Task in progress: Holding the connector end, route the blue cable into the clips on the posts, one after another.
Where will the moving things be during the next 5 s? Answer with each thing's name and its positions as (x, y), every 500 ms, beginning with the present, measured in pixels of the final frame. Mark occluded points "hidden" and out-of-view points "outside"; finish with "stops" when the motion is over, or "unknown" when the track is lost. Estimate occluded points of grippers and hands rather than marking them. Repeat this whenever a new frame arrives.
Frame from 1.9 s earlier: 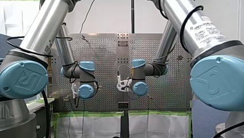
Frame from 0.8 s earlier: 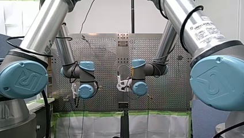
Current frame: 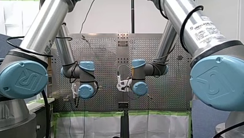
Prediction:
blue cable: (84, 99) (84, 99) (84, 99) (84, 98) (83, 96) (82, 94) (82, 87) (76, 82) (72, 80) (71, 79) (72, 77)
robot's left gripper: (96, 84) (96, 84) (96, 84) (95, 82) (93, 84) (94, 79) (91, 73) (86, 64) (82, 52) (83, 48) (82, 45)
robot's right gripper: (130, 82) (130, 82) (130, 82) (130, 84) (130, 85) (128, 78) (125, 62) (123, 53) (117, 57) (110, 48) (109, 40)

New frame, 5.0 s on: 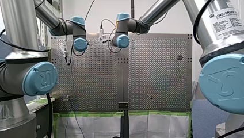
blue cable: (72, 77) (72, 75) (72, 73) (72, 71) (71, 71) (70, 72) (70, 72) (69, 72) (68, 72) (70, 72) (70, 72)
robot's left gripper: (82, 45) (81, 40) (80, 36) (79, 32) (79, 36) (76, 35) (76, 36) (76, 35) (77, 38) (78, 39) (78, 40)
robot's right gripper: (109, 40) (110, 39) (109, 35) (111, 33) (110, 33) (107, 33) (107, 33) (106, 35) (108, 34) (110, 37) (113, 38)

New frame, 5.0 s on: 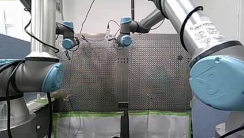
blue cable: (70, 72) (70, 72) (70, 72) (71, 72) (75, 72) (78, 72) (78, 71) (78, 70) (79, 70) (77, 70) (77, 70)
robot's left gripper: (78, 40) (78, 40) (77, 40) (76, 42) (77, 45) (77, 43) (78, 39) (81, 40) (81, 35) stops

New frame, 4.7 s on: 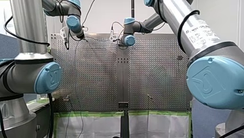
robot's left gripper: (82, 35) (83, 37) (84, 35) (91, 38) stops
robot's right gripper: (118, 39) (118, 39) (118, 39) (115, 37) stops

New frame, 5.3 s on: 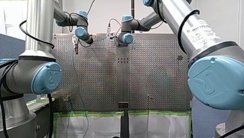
blue cable: (75, 70) (76, 70) (76, 70) (75, 70) (75, 70) (74, 67) (74, 65) (73, 59) (72, 52) (73, 46) (75, 42)
robot's left gripper: (92, 40) (92, 40) (92, 40) (93, 41) (94, 46) (95, 49) (97, 51) (101, 57) (104, 65) (105, 69) (110, 78)
robot's right gripper: (113, 36) (113, 36) (113, 36) (115, 39) (115, 44) (115, 47) (119, 56) (124, 65) (128, 75) (130, 80) (134, 85)

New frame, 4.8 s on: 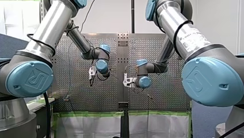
blue cable: (74, 43) (77, 42) (79, 41) (81, 40) (83, 40) (85, 40) (86, 42) (88, 44) (89, 45) (90, 46) (91, 47)
robot's left gripper: (108, 74) (111, 81) (113, 82) (117, 90) (122, 94) (125, 99) (126, 101) (130, 107) (135, 107) (137, 110) (141, 104)
robot's right gripper: (132, 83) (137, 86) (139, 90) (144, 91) (150, 97) (154, 97) (159, 102) (166, 102) (165, 102) stops

